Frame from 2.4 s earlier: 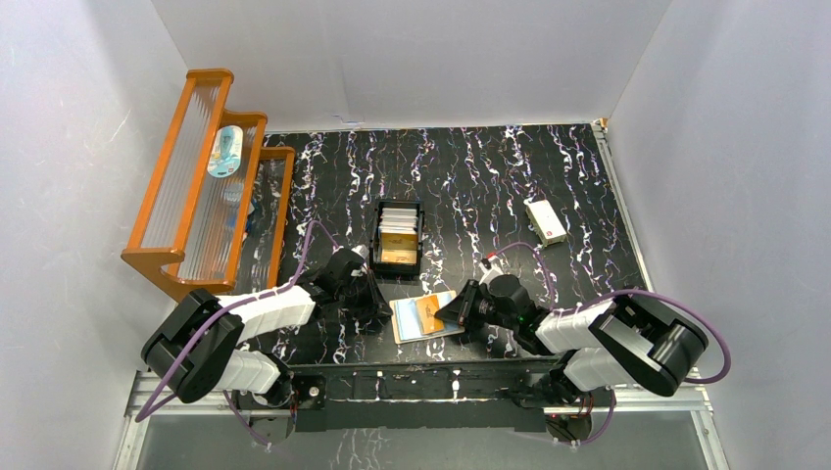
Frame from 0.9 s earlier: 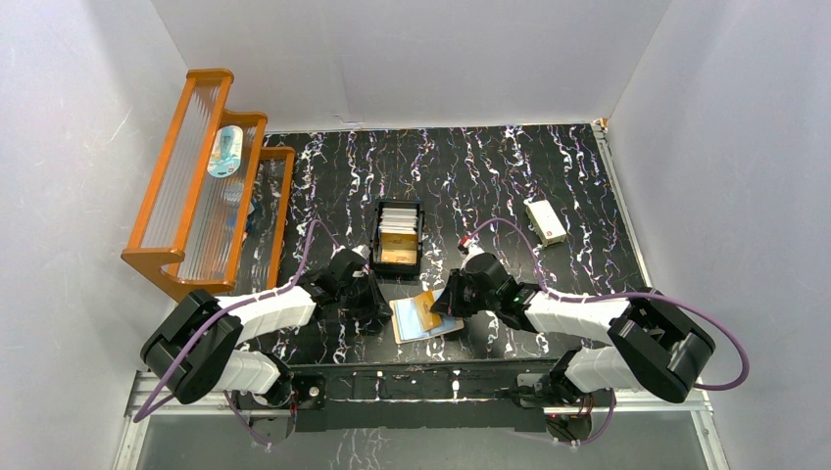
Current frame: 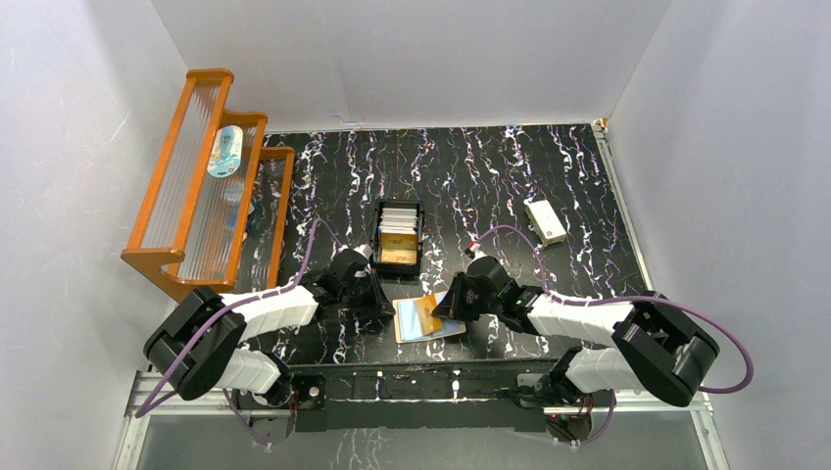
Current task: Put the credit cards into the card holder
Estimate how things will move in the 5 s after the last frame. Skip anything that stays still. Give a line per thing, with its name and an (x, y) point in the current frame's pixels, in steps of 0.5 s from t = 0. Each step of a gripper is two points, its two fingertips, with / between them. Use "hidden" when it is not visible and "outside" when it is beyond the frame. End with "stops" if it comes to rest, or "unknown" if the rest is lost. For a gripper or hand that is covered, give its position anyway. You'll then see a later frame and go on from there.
orange credit card: (428, 314) (427, 317) (425, 319) (420, 320) (416, 320) stops
robot's left gripper: (393, 313)/(393, 312) (394, 312)/(394, 312) (394, 312)/(394, 312) (394, 312)/(394, 312) (394, 312)/(394, 312) (386, 316)/(387, 316) (387, 314)/(388, 313) (387, 313)/(388, 313) (387, 316)/(388, 315) (380, 308)/(382, 307) (365, 293)/(369, 293)
robot's right gripper: (435, 313)/(436, 313) (435, 318)/(440, 319) (424, 319)/(435, 320) (423, 319)/(438, 320) (415, 320)/(426, 320) (416, 314)/(430, 313) (412, 314)/(427, 314) (410, 312)/(423, 312) (408, 295)/(422, 295) (399, 262)/(416, 255) (398, 249)/(412, 227)

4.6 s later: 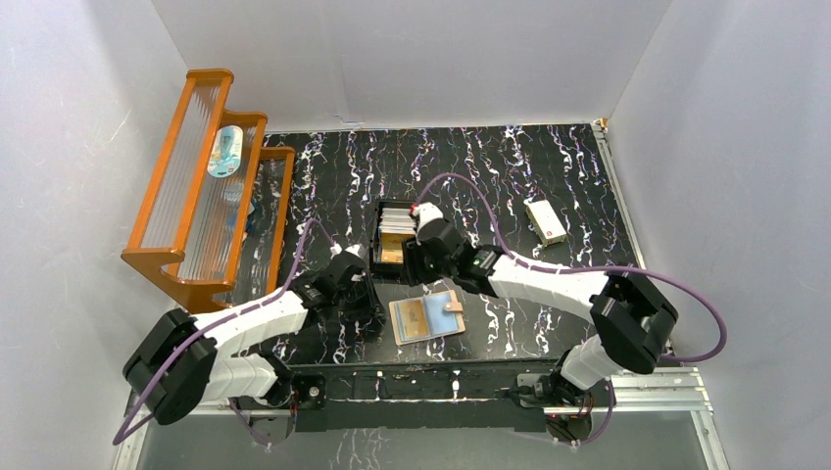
black box of cards: (397, 238) (397, 238) (398, 237) (398, 233) (397, 227) (398, 221) (401, 217) (401, 217) (401, 217) (401, 214) (401, 206)
robot's left gripper: (382, 312)/(384, 312) (369, 294)/(373, 293) (354, 291)/(359, 290) (354, 292)/(359, 291) (354, 293)/(360, 291) (356, 294)/(361, 293) (357, 294)/(362, 293) (357, 295)/(362, 294) (357, 295)/(363, 294) (357, 293)/(362, 292) (360, 284)/(365, 283)
robot's right gripper: (403, 273)/(419, 267) (398, 248)/(414, 229) (400, 243)/(409, 222) (403, 232)/(408, 221) (404, 225)/(406, 221) (404, 219)/(405, 217) (408, 216)/(410, 212) (402, 225)/(412, 203) (400, 225)/(409, 200) (404, 211)/(408, 203) (404, 206)/(405, 205)

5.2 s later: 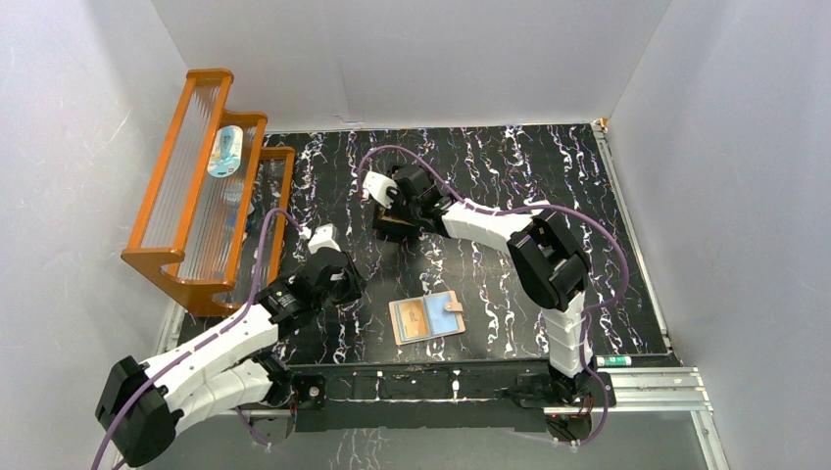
grey card with black stripe: hidden hidden (399, 212) (403, 242) (404, 253) (406, 262) (410, 285) (413, 301) (413, 310) stops
robot's left gripper: (360, 283)/(365, 282) (363, 284)/(369, 283) (382, 267)/(393, 265) (379, 253)/(391, 249) (391, 250)/(393, 250) (397, 254)/(397, 254) (406, 285)/(406, 285) (409, 300)/(409, 300) (406, 306)/(406, 306) stops
robot's right gripper: (404, 206)/(405, 205) (401, 205)/(401, 205) (403, 206)/(403, 206) (416, 250)/(416, 250) (414, 248)/(414, 248) (417, 259)/(421, 261) (435, 285)/(452, 288) (439, 305)/(457, 303) (438, 313)/(450, 311) (433, 309)/(456, 304) (444, 312)/(456, 309)

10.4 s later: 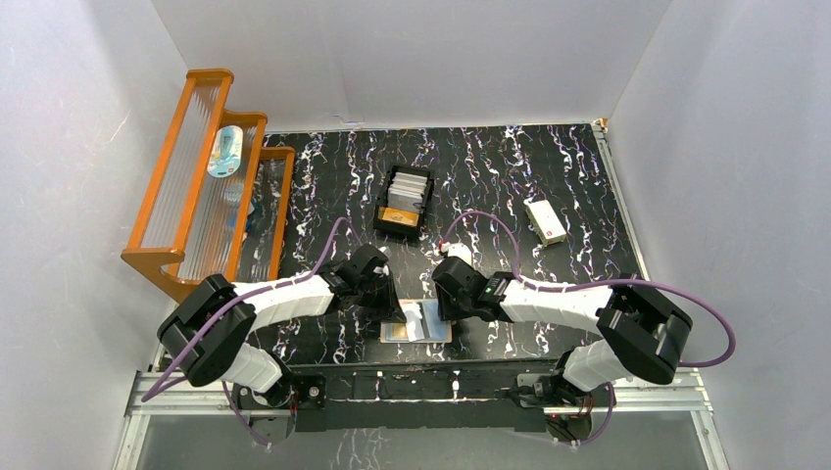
robot's left gripper: (405, 321)/(405, 321) (408, 320)/(410, 320) (410, 316)/(415, 314) (413, 309)/(415, 308) (410, 315)/(410, 315) (413, 317)/(413, 317) (415, 314)/(419, 313) (409, 308)/(417, 306) (414, 312)/(422, 311) (422, 314)/(430, 313) (403, 299)/(414, 297)

